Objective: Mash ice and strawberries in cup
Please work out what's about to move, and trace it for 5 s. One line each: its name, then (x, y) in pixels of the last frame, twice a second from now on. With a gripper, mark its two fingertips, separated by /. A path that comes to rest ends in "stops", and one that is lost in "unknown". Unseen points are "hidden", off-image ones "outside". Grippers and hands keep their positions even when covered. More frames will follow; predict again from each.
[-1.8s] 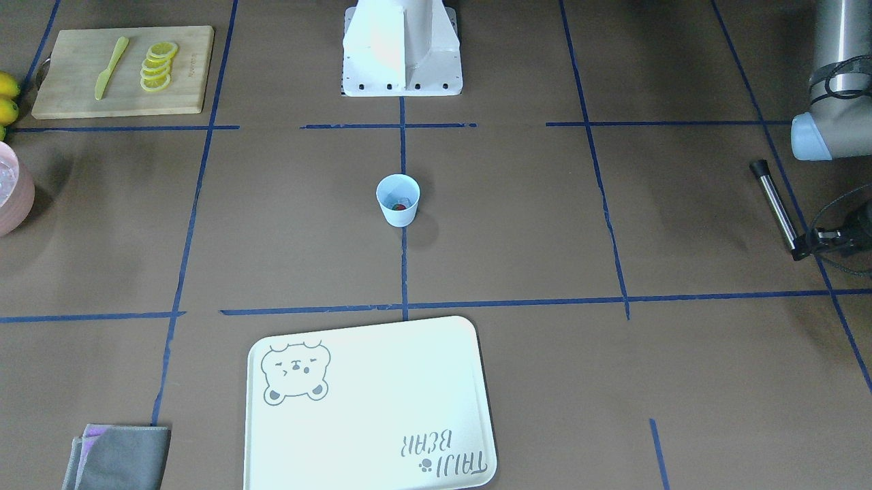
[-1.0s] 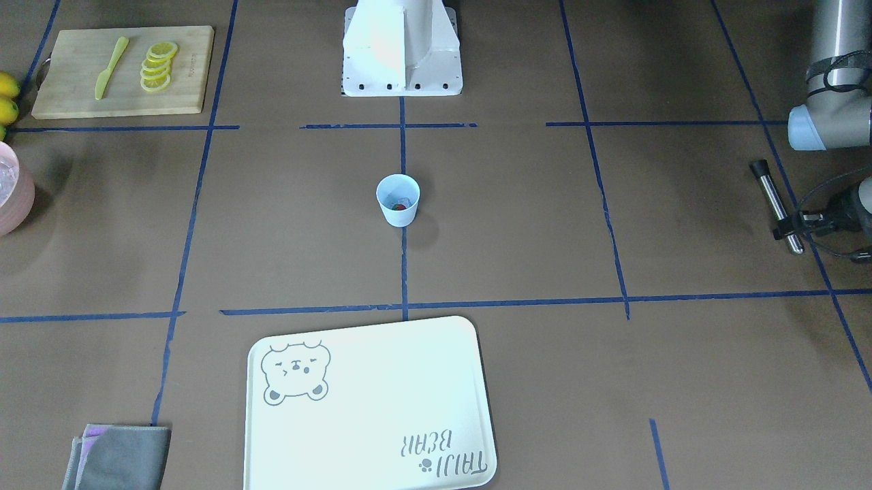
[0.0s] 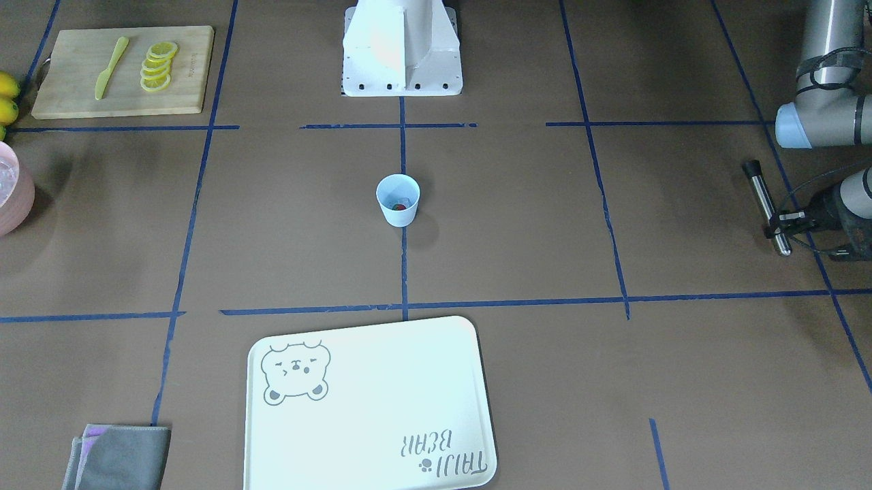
metal muddler with black tip: (766, 207) (658, 202) (550, 197) (443, 192) (414, 189) (392, 186) (381, 183) (386, 182) (388, 179) (381, 166) (374, 153)
robot's left gripper: (780, 236)/(768, 236) (717, 228)/(704, 222) (565, 223)/(550, 212) (428, 205)/(413, 196) (384, 186)/(370, 175) (368, 186)/(355, 175) (365, 178)/(352, 167) (372, 179)/(360, 167) (378, 180)/(366, 169) (376, 177)/(364, 166) (364, 153)/(351, 141)

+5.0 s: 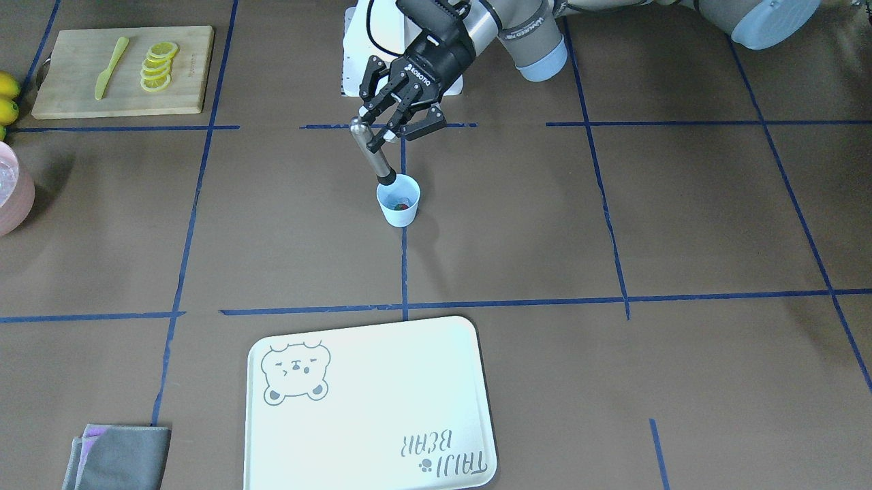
metal muddler with black tip: (373, 152) (451, 173) (532, 193) (666, 206) (735, 208) (765, 203) (773, 200) stops
robot's left gripper: (366, 152)/(352, 140) (426, 181)/(409, 172) (545, 225)/(527, 219) (691, 232)/(676, 231) (757, 238)/(743, 240) (788, 230)/(774, 232) (792, 227)/(778, 229) (793, 229)/(779, 230) (800, 230)/(775, 231) (827, 230)/(778, 231) outside

